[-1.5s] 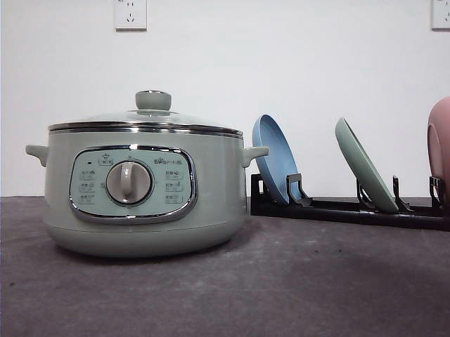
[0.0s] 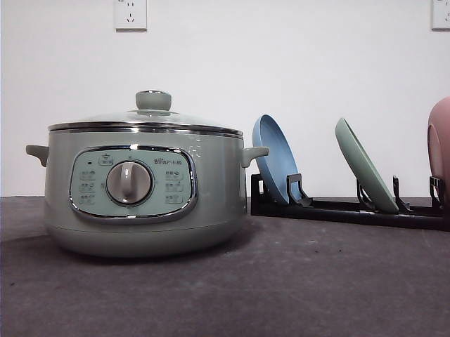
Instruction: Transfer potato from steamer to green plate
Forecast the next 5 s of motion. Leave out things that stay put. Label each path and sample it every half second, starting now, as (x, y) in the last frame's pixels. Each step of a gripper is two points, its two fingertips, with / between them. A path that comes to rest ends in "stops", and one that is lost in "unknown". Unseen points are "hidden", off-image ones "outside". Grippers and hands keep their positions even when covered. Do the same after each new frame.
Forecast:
green plate: (366, 166) (366, 166) (366, 166) (366, 166) (366, 166) (366, 166) (366, 166) (368, 146) (370, 109) (376, 79) (387, 52)
robot's right gripper: outside outside outside outside (335, 40)/(364, 53) (323, 110)/(350, 118) (328, 132)/(341, 136) (333, 135)/(334, 135) (330, 102)/(330, 103) (326, 20)/(327, 21) (344, 9)/(345, 9)

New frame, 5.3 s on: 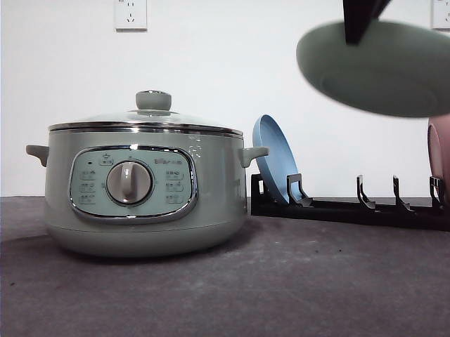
green plate: (387, 69) (373, 171) (366, 249) (364, 264) (362, 279) stops
robot's left gripper: outside outside outside outside outside outside outside outside (105, 7)/outside (144, 87)/(179, 71) (160, 118)/(194, 110)
robot's right gripper: (341, 50)/(341, 50) (330, 158)/(331, 158) (321, 264)/(321, 263) (303, 328)/(316, 305) (247, 175)/(265, 170) outside/(257, 5) outside/(278, 1) stops

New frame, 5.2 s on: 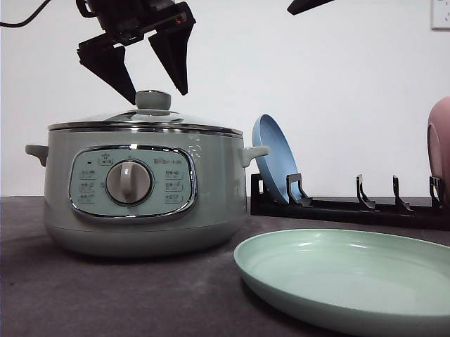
glass steamer lid: (146, 118) (146, 118) (146, 118) (146, 117) (146, 116) (119, 78) (38, 51) (13, 53) (7, 54) (5, 54) (4, 54)
robot's left gripper: (166, 117)/(200, 109) (167, 127)/(201, 120) (173, 126)/(195, 122) (178, 125)/(183, 124) (179, 122)/(179, 122) (148, 69)/(148, 69) (51, 48)/(51, 48) (30, 49)/(30, 49) (26, 50)/(26, 50) stops
robot's right gripper: outside/(280, 3) outside/(280, 3) outside/(283, 7) outside/(283, 7) outside/(283, 7) outside/(283, 8) outside/(283, 8) outside/(273, 12) (166, 17)/(190, 40) (125, 119)/(156, 131) (114, 154)/(146, 161)

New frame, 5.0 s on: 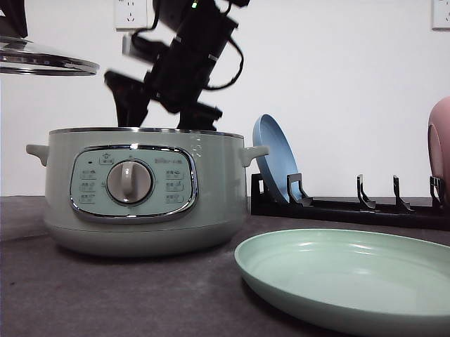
glass steamer lid: (4, 54) (4, 54) (4, 54) (4, 54) (12, 53) (30, 52) (44, 51) (59, 50) (80, 48) (101, 46) (128, 77)
brown potato: hidden hidden hidden (170, 72) (247, 5) (329, 67) (363, 174) (375, 229) (374, 240) (372, 251) (372, 253)
robot's left gripper: (24, 50)/(24, 50) (24, 50)/(24, 50) (24, 50)/(24, 50) (25, 49)/(25, 49) (40, 49)/(40, 49) (61, 48)/(61, 48) (74, 47)/(74, 47) (85, 46)/(85, 46) (104, 43)/(104, 43) (136, 38)/(136, 38) (167, 82)/(167, 82)
robot's right gripper: (114, 154)/(146, 161) (116, 182)/(148, 186) (126, 186)/(139, 188) (152, 58)/(165, 63) (233, 9)/(245, 16) (308, 86)/(324, 92) (331, 189)/(349, 195) (335, 247)/(366, 254) (316, 241)/(381, 255) (306, 97)/(360, 112) (323, 0)/(375, 23)

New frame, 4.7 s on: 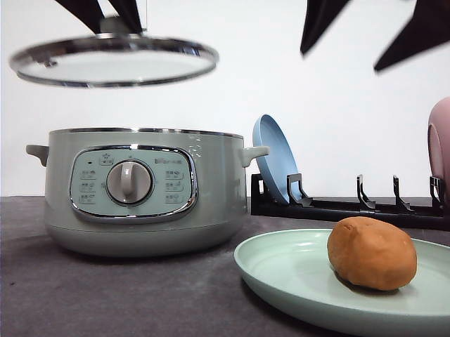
glass steamer lid: (114, 58) (141, 95) (146, 112) (146, 115) stops
robot's left gripper: (152, 58)/(152, 58) (173, 94)/(173, 94) (179, 116)/(180, 116) (178, 119)/(178, 119) (177, 125)/(182, 124) (165, 114)/(195, 108) (154, 34)/(185, 17) (143, 13)/outside outside stops
robot's right gripper: (306, 35)/(357, 54) (334, 1)/(387, 22) (335, 2)/(388, 23) (335, 2)/(389, 23) (335, 2)/(389, 23) (335, 3)/(388, 23) (329, 5)/(380, 31) (335, 15)/(383, 52) (365, 38)/(365, 38) stops

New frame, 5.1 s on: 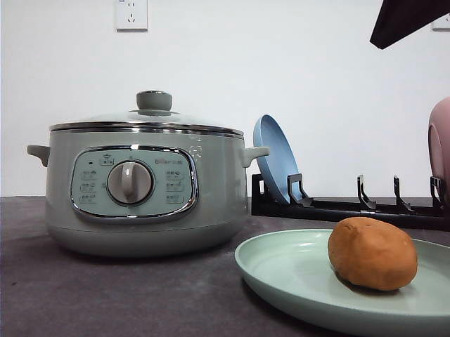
robot's right gripper: (366, 39)/(366, 39) (366, 39)/(366, 39) (366, 39)/(366, 39) (366, 39)/(366, 39) (366, 39)/(366, 39) (366, 39)/(366, 39) (366, 39)/(366, 39) outside outside outside outside

